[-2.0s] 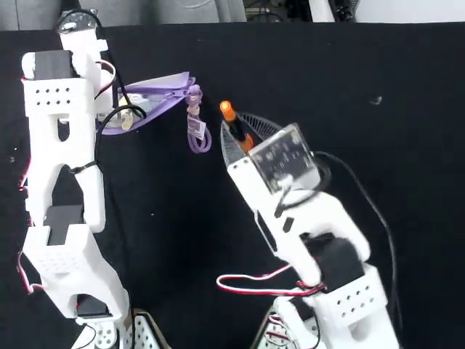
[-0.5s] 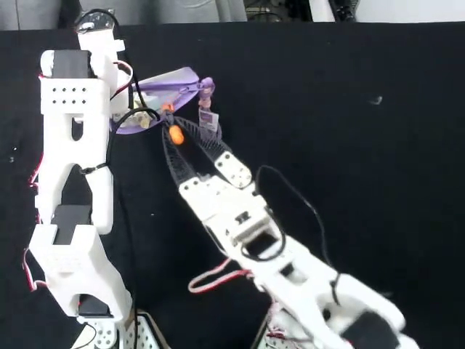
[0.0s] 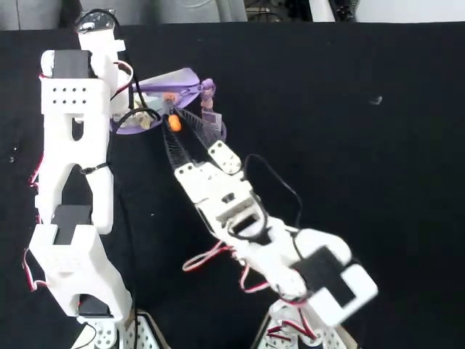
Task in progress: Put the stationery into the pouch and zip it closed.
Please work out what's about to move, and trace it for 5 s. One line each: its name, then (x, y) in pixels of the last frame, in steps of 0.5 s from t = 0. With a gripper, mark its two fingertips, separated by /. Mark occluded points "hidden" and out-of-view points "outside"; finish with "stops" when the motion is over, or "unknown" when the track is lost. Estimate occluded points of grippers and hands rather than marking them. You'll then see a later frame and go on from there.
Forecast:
purple mesh zipper pouch: (154, 101) (154, 102) (154, 102) (154, 102) (154, 101) (154, 102) (159, 102) (185, 121) (215, 127) (241, 116) (267, 105)
orange and black marker: (171, 111) (143, 104) (142, 102) (142, 102) (142, 102) (142, 103) (154, 99) (179, 123) (208, 136) (238, 127) (268, 118)
beige wooden pen: (142, 116) (142, 118) (142, 118) (142, 118) (142, 118) (142, 119) (159, 109) (169, 132) (191, 146) (228, 135) (266, 124)
white and cream pen: hidden hidden hidden hidden hidden hidden hidden (213, 144) (219, 141) (230, 135) (241, 129)
green and white glue stick: (154, 104) (154, 105) (153, 104) (153, 104) (153, 103) (153, 104) hidden hidden hidden hidden (279, 130)
left gripper: (125, 109)/(128, 113) (125, 110)/(128, 114) (125, 110)/(128, 114) (125, 110)/(128, 114) (125, 110)/(128, 114) (125, 110)/(128, 114) (118, 94)/(144, 98) (67, 77)/(120, 74) (48, 80)/(109, 76) (68, 93)/(128, 93) (88, 105)/(146, 109)
right gripper: (163, 115)/(174, 108) (161, 114)/(193, 93) (219, 93)/(256, 77) (208, 106)/(243, 93) (196, 102)/(223, 85) (196, 100)/(214, 85) (207, 97)/(214, 91) (222, 89)/(229, 84) (250, 73)/(257, 69) (285, 55)/(292, 51) (320, 36)/(326, 34)

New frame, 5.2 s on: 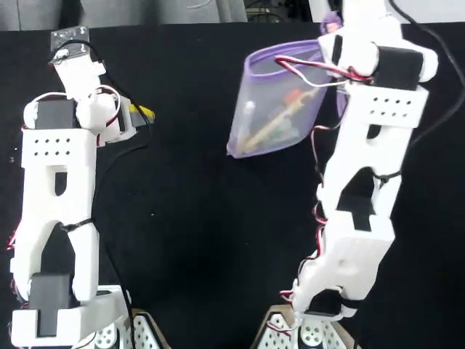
purple mesh zipper pouch: (278, 100) (318, 108) (309, 107) (289, 104) (276, 100) (326, 109) (366, 117) (383, 103) (363, 88) (321, 90) (289, 103)
orange and black marker: (280, 115) (306, 118) (299, 118) (284, 117) (276, 116) (308, 121) (336, 129) (355, 124) (359, 117) (323, 112) hidden
beige wooden pen: (280, 120) (304, 125) (299, 127) (286, 129) (278, 130) (311, 129) (345, 124) (364, 117) (361, 118) (321, 107) hidden
white and cream pen: (245, 127) (289, 133) (284, 133) (267, 132) (257, 128) (312, 128) (352, 138) (358, 137) (334, 116) (310, 118) hidden
green and white glue stick: (279, 130) (300, 125) (293, 124) (280, 125) (271, 126) (302, 128) (329, 129) (348, 121) (366, 116) (333, 115) hidden
white eraser with barcode: (283, 137) hidden hidden hidden hidden hidden hidden (338, 119) hidden hidden hidden
left gripper: (96, 111)/(154, 116) (107, 114)/(165, 120) (110, 114)/(168, 121) stops
right gripper: (333, 29)/(340, 27) (401, 41)/(408, 40) (378, 32)/(385, 31) (333, 18)/(339, 17) (304, 5)/(310, 4) (396, 37)/(402, 38) (457, 59)/(461, 62) (461, 41)/(464, 43) (415, 28)/(421, 28) (345, 24)/(352, 23) (285, 28)/(292, 25)

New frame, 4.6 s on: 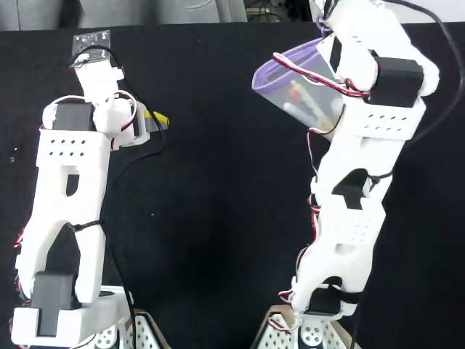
purple mesh zipper pouch: (312, 92) (283, 106) (269, 114) (278, 110) (286, 107) (282, 111) (280, 127) (280, 134) (269, 119) (270, 113) (275, 111)
orange and black marker: (314, 111) hidden hidden hidden (304, 120) (297, 125) hidden hidden (272, 140) stops
beige wooden pen: (311, 104) hidden hidden hidden (303, 113) hidden hidden hidden hidden hidden (267, 129)
white and cream pen: (305, 119) hidden hidden hidden hidden hidden hidden hidden hidden (286, 121) (286, 123)
green and white glue stick: (324, 115) hidden hidden hidden (292, 124) (283, 128) hidden hidden (267, 143) stops
white eraser with barcode: hidden hidden hidden hidden (277, 148) hidden hidden hidden hidden hidden (258, 162)
left gripper: (111, 114)/(169, 121) (111, 114)/(169, 121) (128, 115)/(184, 125) (169, 118)/(221, 137) (210, 121)/(258, 149) (227, 120)/(274, 152) (227, 119)/(274, 151) (242, 115)/(282, 144) (252, 119)/(259, 122) stops
right gripper: (331, 24)/(337, 23) (274, 29)/(280, 26) (248, 30)/(254, 27) (268, 25)/(274, 23) (288, 21)/(294, 18) (291, 33)/(297, 30) (280, 69)/(286, 65) (281, 92)/(288, 88) (300, 85)/(306, 81) (318, 55)/(323, 51) (338, 39)/(343, 34)

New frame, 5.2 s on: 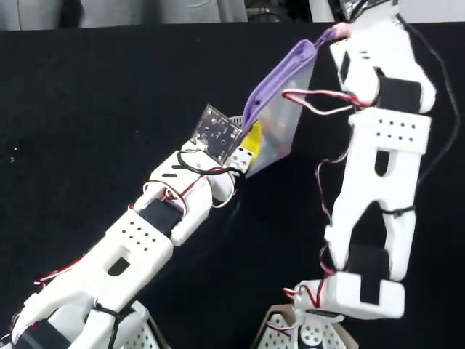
purple mesh zipper pouch: (277, 111) (279, 110) (272, 111) (251, 110) (225, 108) (211, 115) stops
orange and black marker: (269, 140) (269, 140) (269, 142) (260, 139) (242, 126) (227, 119) stops
beige wooden pen: (267, 129) (268, 129) (265, 131) (254, 127) (231, 112) (214, 106) stops
white and cream pen: (286, 124) (287, 124) (286, 121) (276, 113) (253, 106) (233, 104) stops
green and white glue stick: (268, 146) (268, 146) (266, 148) (257, 147) (245, 138) (235, 132) stops
white eraser with barcode: (258, 162) (258, 162) (255, 165) (246, 167) (239, 159) (232, 153) stops
left gripper: (254, 117)/(259, 121) (255, 117)/(261, 120) (244, 120)/(260, 128) (199, 115)/(235, 128) (151, 100)/(196, 110) (128, 98)/(158, 103) (113, 117)/(119, 117) (120, 163)/(126, 163) (127, 193)/(132, 194) (132, 214)/(138, 216) (135, 226)/(141, 229)
right gripper: (347, 32)/(351, 28) (358, 20)/(362, 15) (351, 26)/(356, 22) (314, 38)/(330, 31) (281, 41)/(314, 29) (315, 44)/(347, 35) (371, 59)/(397, 56) (381, 87)/(400, 85) (370, 127)/(383, 126) (344, 174)/(353, 173) (324, 205)/(330, 204)

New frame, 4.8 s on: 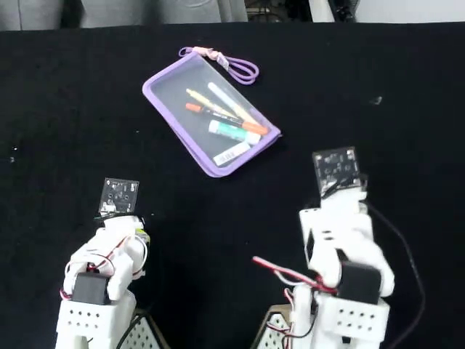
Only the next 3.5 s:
right gripper: (328, 202)/(335, 201) (317, 210)/(323, 209) (305, 218)/(311, 217) (304, 219)/(310, 218) stops

